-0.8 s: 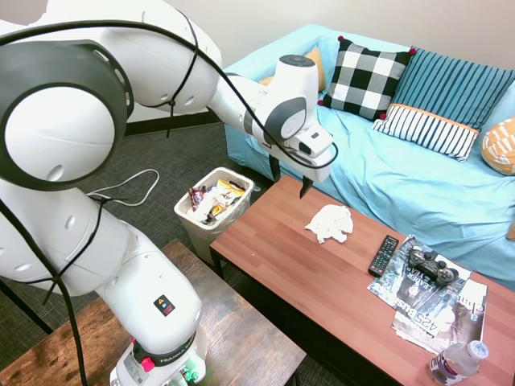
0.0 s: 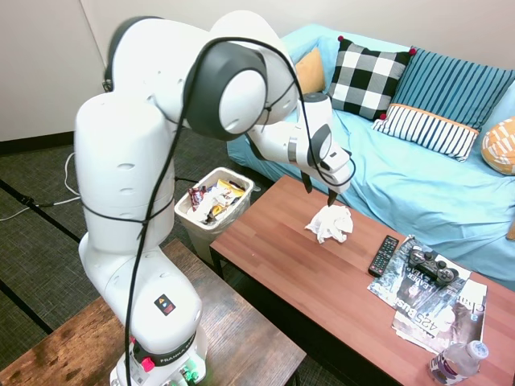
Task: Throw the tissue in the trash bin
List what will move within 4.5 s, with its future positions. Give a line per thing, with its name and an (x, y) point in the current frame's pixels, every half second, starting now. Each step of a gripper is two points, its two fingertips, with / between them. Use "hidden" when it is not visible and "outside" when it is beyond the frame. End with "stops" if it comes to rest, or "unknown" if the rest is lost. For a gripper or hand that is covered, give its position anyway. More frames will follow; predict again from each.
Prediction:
crumpled white tissue: (331, 223) (331, 223) (331, 223) (330, 224) (330, 226) (306, 215) (265, 196) (226, 182) (213, 188) (216, 194)
robot gripper: (309, 192)/(329, 206) (316, 199)/(334, 212) (320, 209)/(336, 222) (323, 215)/(335, 225) (327, 218)/(333, 224) (304, 208)/(308, 212) (261, 189)/(265, 193) (220, 174)/(224, 178) (208, 179)/(212, 183) (208, 181)/(217, 182)

